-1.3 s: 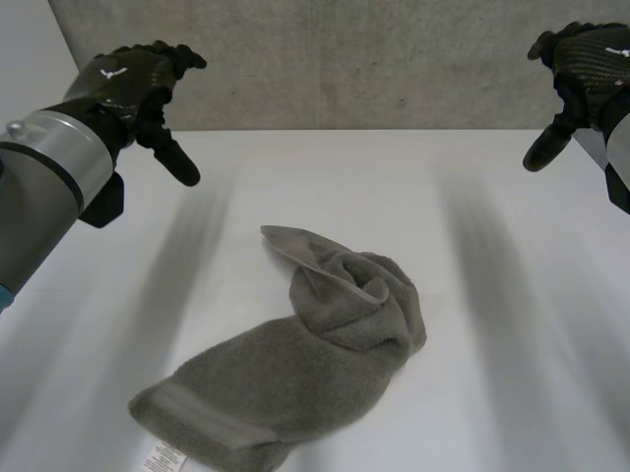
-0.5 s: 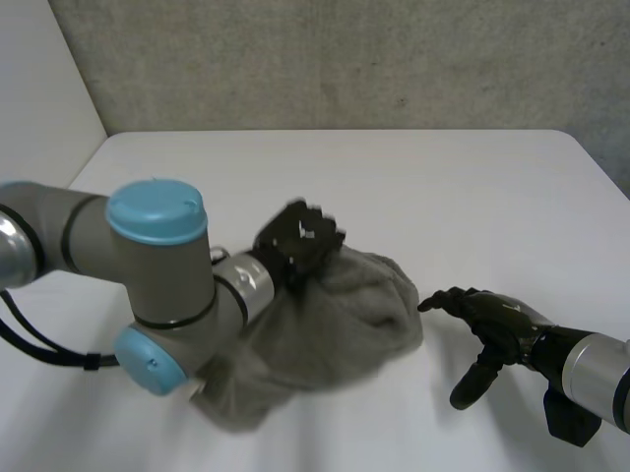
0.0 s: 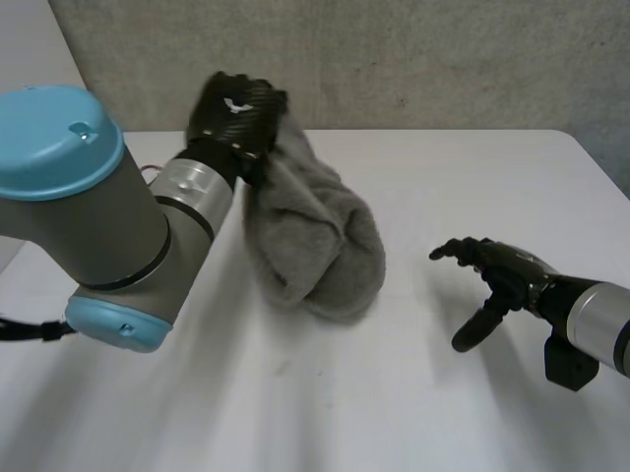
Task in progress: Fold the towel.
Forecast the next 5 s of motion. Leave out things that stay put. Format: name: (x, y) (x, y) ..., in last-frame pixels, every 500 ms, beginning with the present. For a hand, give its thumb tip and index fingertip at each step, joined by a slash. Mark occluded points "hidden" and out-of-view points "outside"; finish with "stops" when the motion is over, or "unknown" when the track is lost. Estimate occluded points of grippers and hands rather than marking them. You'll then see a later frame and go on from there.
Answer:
gray towel: (307, 226) (320, 180) (332, 134) (345, 88) (323, 205) (309, 275) (311, 266) (322, 248) (334, 217) (346, 144) (331, 144)
left robot hand: (272, 138)/(283, 106) outside outside outside outside (182, 155)/(196, 148) (186, 152)/(200, 142) (187, 155)/(202, 145) (192, 142)/(206, 129) (205, 94)/(218, 76) (200, 172)/(216, 152)
right robot hand: (459, 345)/(431, 257) outside outside outside outside (430, 318)/(394, 235) (422, 372)/(394, 293) (468, 278)/(445, 238) (505, 166)/(486, 157) (494, 49)/(478, 39) (458, 176)/(440, 161)

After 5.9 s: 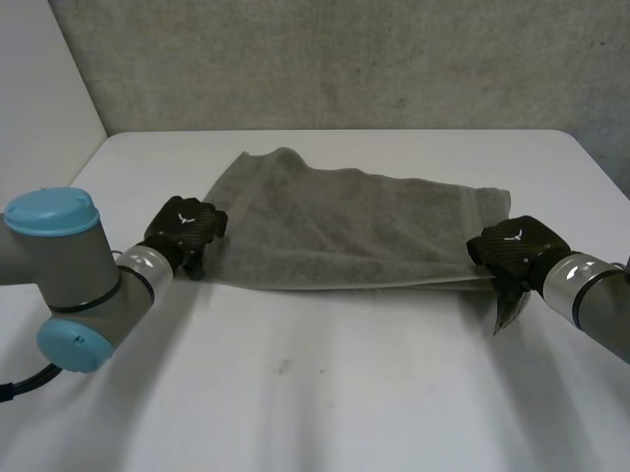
gray towel: (345, 231) (346, 232) (346, 233) (347, 234) (350, 239) (357, 251) (364, 263) (367, 258) (372, 253) (381, 248) (373, 251)
left robot hand: (196, 274)/(222, 232) (194, 286)/(225, 224) (194, 283)/(221, 231) (195, 271)/(216, 238) (188, 260)/(204, 243) (176, 259)/(191, 242) (164, 259)/(177, 242) (170, 237)/(189, 194) (175, 221)/(200, 157) (180, 227)/(206, 163) (183, 215)/(206, 154)
right robot hand: (498, 278)/(478, 263) (518, 274)/(498, 254) (528, 275)/(508, 255) (527, 276)/(507, 255) (522, 270)/(503, 250) (512, 253)/(491, 237) (501, 236)/(480, 223) (502, 222)/(466, 193) (506, 205)/(464, 163) (520, 187)/(504, 141) (532, 209)/(510, 153)

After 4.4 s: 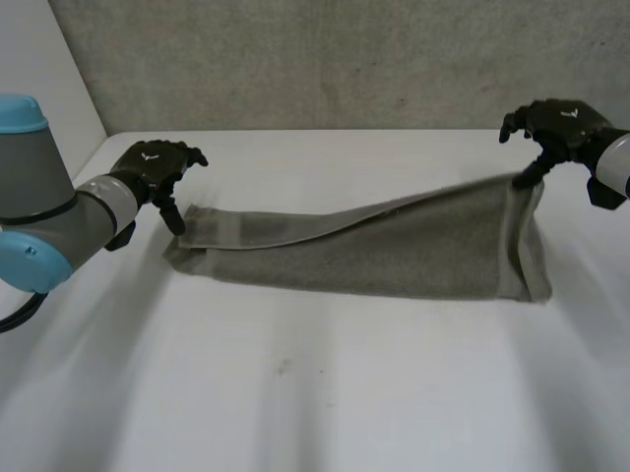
gray towel: (382, 248) (375, 251) (368, 253) (362, 256) (362, 255) (361, 254) (358, 253) (354, 252) (360, 250) (400, 247) (366, 252)
left robot hand: (179, 230)/(206, 164) (183, 217)/(206, 156) (186, 204)/(206, 147) (189, 201)/(207, 150) (190, 233)/(212, 191) (195, 254)/(217, 210) (195, 263)/(221, 208) (193, 267)/(223, 201) (191, 271)/(224, 194) (186, 267)/(219, 188) (194, 266)/(228, 188)
right robot hand: (518, 183)/(503, 139) (529, 205)/(509, 151) (541, 227)/(514, 163) (559, 243)/(523, 173) (580, 243)/(533, 179) (519, 281)/(489, 218) (517, 296)/(489, 236) (530, 305)/(501, 249) (539, 291)/(510, 241) (533, 184)/(512, 149) (293, 258)/(275, 243)

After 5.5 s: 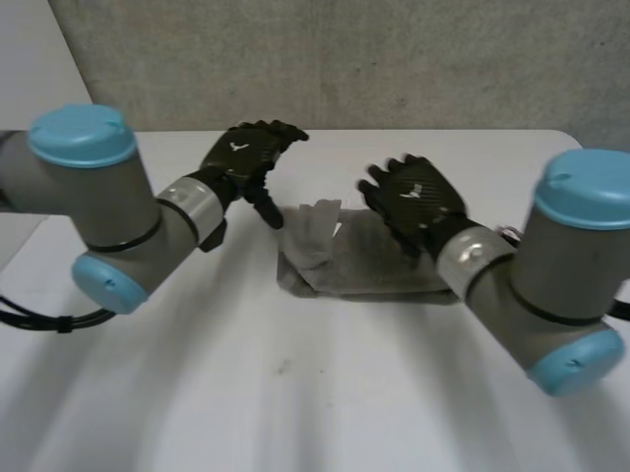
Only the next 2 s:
gray towel: (366, 252) (366, 252) (370, 258) (360, 264) (333, 261)
left robot hand: (278, 223)/(306, 138) (320, 259)/(345, 190) (283, 270)/(300, 201) (263, 261)/(280, 177) (246, 243)/(259, 154)
right robot hand: (411, 256)/(361, 187) (462, 319)/(429, 249) (476, 288)/(451, 248) (412, 289)/(384, 259) (290, 324)/(258, 302)

